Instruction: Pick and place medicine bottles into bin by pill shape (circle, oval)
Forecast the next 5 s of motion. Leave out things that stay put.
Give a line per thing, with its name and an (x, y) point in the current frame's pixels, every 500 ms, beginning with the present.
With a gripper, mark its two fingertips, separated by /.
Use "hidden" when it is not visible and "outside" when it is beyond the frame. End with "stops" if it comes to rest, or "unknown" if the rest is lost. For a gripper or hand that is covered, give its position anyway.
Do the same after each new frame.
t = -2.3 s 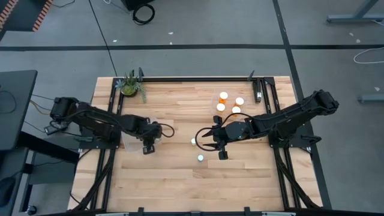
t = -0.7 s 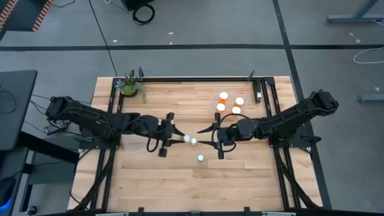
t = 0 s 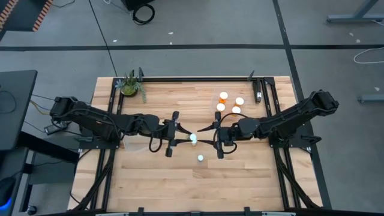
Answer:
white-capped bottle of yellow pills: (193, 137) (191, 135) (189, 133) (191, 130) (191, 128) (191, 127) (191, 129) (191, 128) (191, 128) (192, 130) (193, 132)
robot's left gripper: (194, 134)/(193, 140) (195, 132)/(194, 137) (195, 129)/(195, 135) (195, 127)/(195, 133) (196, 125)/(196, 131) (196, 123)/(195, 130) (196, 124)/(195, 130) (196, 124)/(196, 130) (196, 123)/(196, 130) (196, 124)/(196, 130) (199, 130)/(199, 136)
robot's right gripper: (198, 140)/(197, 132) (195, 134)/(195, 126) (191, 130)/(191, 122) (199, 135)/(199, 127) (199, 133)/(199, 125) (196, 134)/(195, 126) (197, 135)/(196, 127) (196, 134)/(196, 126) (196, 131)/(196, 126) (197, 129)/(197, 124) (199, 133)/(199, 123)

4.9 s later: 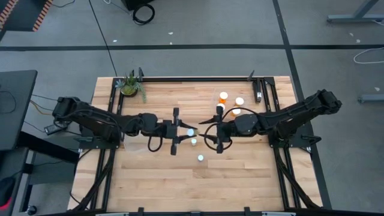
white-capped bottle of yellow pills: (193, 132) (196, 130) (197, 130) (198, 131) (200, 132) (201, 131) (201, 131) (202, 130) (202, 131) (200, 132) (193, 136)
robot's right gripper: (199, 132)/(199, 123) (199, 134)/(199, 125) (199, 132)/(199, 126) (200, 132)/(200, 127) (203, 133)/(203, 128) (205, 133)/(205, 129) (204, 132)/(204, 127) (205, 132)/(205, 127) (205, 132)/(205, 128) (205, 133)/(205, 128) (206, 135)/(206, 127)

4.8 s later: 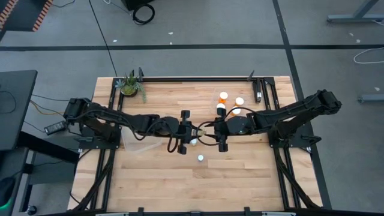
robot's left gripper: (202, 131)/(201, 136) (189, 136)/(188, 141) (174, 139)/(174, 143) (165, 147)/(166, 152) (143, 141)/(145, 146) (140, 139)/(142, 143) (148, 137)/(150, 141) (154, 134)/(155, 139) (155, 134)/(156, 140) (153, 133)/(156, 140) (164, 131)/(166, 139)
robot's right gripper: (205, 134)/(205, 127) (213, 134)/(213, 125) (226, 135)/(226, 125) stops

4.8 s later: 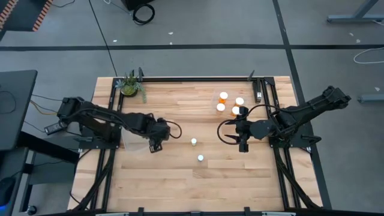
slim white-capped pale bottle: (194, 142) (194, 142) hidden hidden hidden hidden hidden (185, 140) stops
robot's left gripper: (156, 130)/(158, 139) (175, 136)/(177, 145) (189, 137)/(189, 146) (197, 133)/(198, 142) (197, 135)/(198, 143) (191, 137)/(192, 145) (182, 132)/(181, 139) (184, 131)/(184, 137) (185, 134)/(184, 140) stops
robot's right gripper: (225, 135)/(225, 125) (224, 136)/(225, 126) (230, 134)/(230, 124) (237, 133)/(237, 123) stops

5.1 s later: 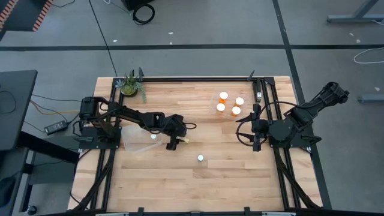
slim white-capped pale bottle: (185, 140) (184, 140) hidden hidden hidden (141, 141) (138, 141) (135, 142) (131, 142) (156, 136) hidden
robot's left gripper: (186, 134)/(184, 141) (185, 136)/(183, 142) (184, 136)/(184, 139) (176, 134)/(176, 138) (156, 135)/(158, 139) (141, 139)/(143, 143) (130, 138)/(132, 142) (133, 140)/(135, 144) (130, 141)/(132, 145) (157, 134)/(159, 138) (192, 131)/(193, 136)
robot's right gripper: (236, 133)/(236, 122) (236, 133)/(236, 122) (236, 133)/(236, 122) (236, 133)/(236, 122) (237, 126)/(238, 115) (237, 126)/(238, 115) (237, 126)/(237, 115) (237, 128)/(237, 117) (237, 128)/(237, 117) (228, 132)/(227, 122) (223, 139)/(222, 129)

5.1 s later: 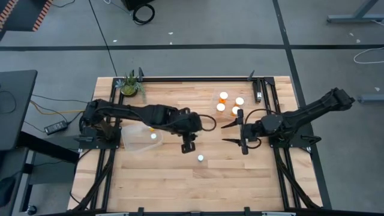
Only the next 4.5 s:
slim white-capped pale bottle: hidden hidden (211, 126) (214, 127) (215, 127) (216, 127) (217, 129) (222, 134) (226, 138) (226, 138)
robot's left gripper: (196, 132)/(196, 137) (209, 125)/(208, 130) (212, 121)/(212, 126) (216, 124)/(215, 128) (217, 124)/(216, 128) (217, 123)/(216, 128) (218, 126)/(216, 132) (221, 129)/(219, 137) (226, 135)/(224, 142) (226, 135)/(225, 140)
robot's right gripper: (222, 139)/(221, 128) (216, 130)/(217, 120) (216, 129)/(217, 118) (216, 130)/(217, 119) (216, 129)/(217, 121) (216, 127)/(216, 123) (217, 129)/(217, 125) (225, 136)/(224, 131) (229, 139)/(227, 134) (229, 140)/(227, 134)

